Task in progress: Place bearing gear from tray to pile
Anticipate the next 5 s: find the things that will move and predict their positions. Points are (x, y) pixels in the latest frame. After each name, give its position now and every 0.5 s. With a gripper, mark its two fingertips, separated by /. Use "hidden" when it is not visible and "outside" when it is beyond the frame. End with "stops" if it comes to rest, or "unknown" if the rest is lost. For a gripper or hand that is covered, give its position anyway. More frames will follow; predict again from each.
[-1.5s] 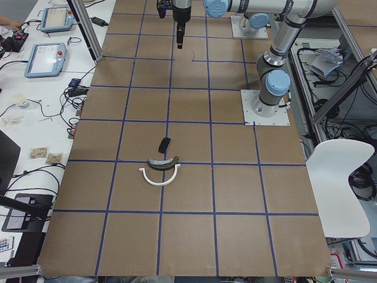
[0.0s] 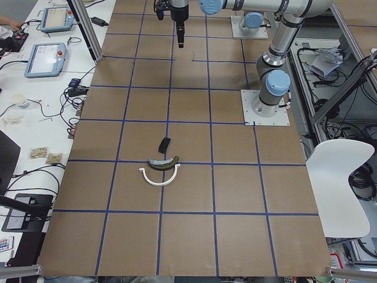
robot's right gripper: outside outside outside outside outside outside outside outside outside outside (178, 8)/(178, 6)

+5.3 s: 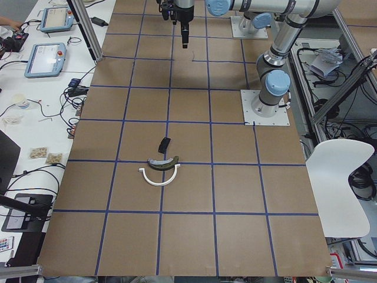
robot's left gripper: (185, 49)/(185, 37) (187, 50)/(185, 38) (186, 50)/(185, 38) (182, 51)/(181, 39) (178, 52)/(176, 40) (179, 56)/(177, 46) (176, 62)/(174, 53) (176, 66)/(174, 56) (177, 65)/(175, 56) (177, 65)/(176, 60) (177, 63)/(176, 60)
robot's right gripper: (176, 26)/(176, 24) (176, 52)/(177, 50) (178, 60)/(178, 57) (172, 46)/(174, 38) (171, 11)/(172, 4) outside outside outside outside outside outside

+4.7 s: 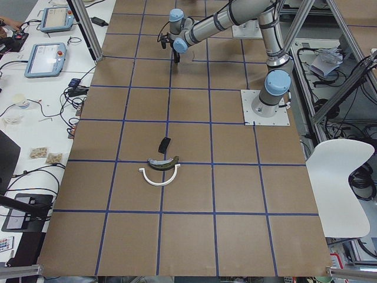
small black bearing gear: (176, 61) (174, 62) (172, 63) (170, 95) (171, 122) (174, 127) (178, 132) stops
small black bearing gear: hidden hidden hidden hidden (184, 16) (183, 36) (183, 55) (183, 58) stops
robot's left gripper: (177, 64)/(176, 60) (176, 61)/(175, 57) (174, 62)/(174, 59) (171, 97)/(171, 93) (175, 130)/(176, 125) (179, 136)/(180, 130) (172, 135)/(174, 121) (165, 104)/(165, 90) (169, 80)/(168, 68) (179, 62)/(178, 52) (185, 64)/(185, 55)
robot's right gripper: outside outside outside outside (185, 23)/(186, 21) (185, 47)/(185, 45) (185, 58)/(185, 56) (183, 59)/(184, 54) (174, 31)/(176, 22) outside outside

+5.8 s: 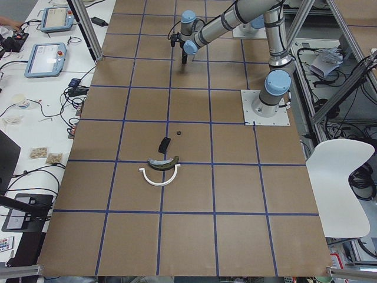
small black bearing gear: (184, 62) (183, 61) (178, 70) (173, 79) (172, 98) (177, 130) (178, 141) (177, 143) (177, 140) (177, 137) (177, 136)
robot's left gripper: (184, 65)/(184, 57) (183, 64)/(184, 58) (183, 63)/(183, 60) (176, 66)/(176, 63) (171, 101)/(171, 96) (179, 132)/(179, 127) (182, 137)/(182, 132) (179, 140)/(180, 135) (177, 141)/(178, 132) (173, 136)/(175, 123) (167, 93)/(168, 81)

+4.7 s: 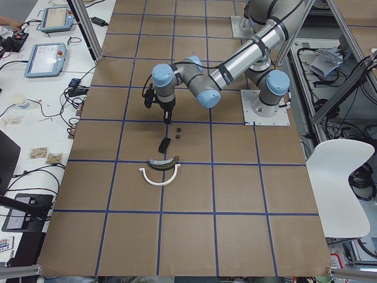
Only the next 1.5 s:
robot's left gripper: (169, 121)/(171, 108) (171, 75)/(171, 62) (180, 50)/(179, 38) (177, 45)/(175, 32)

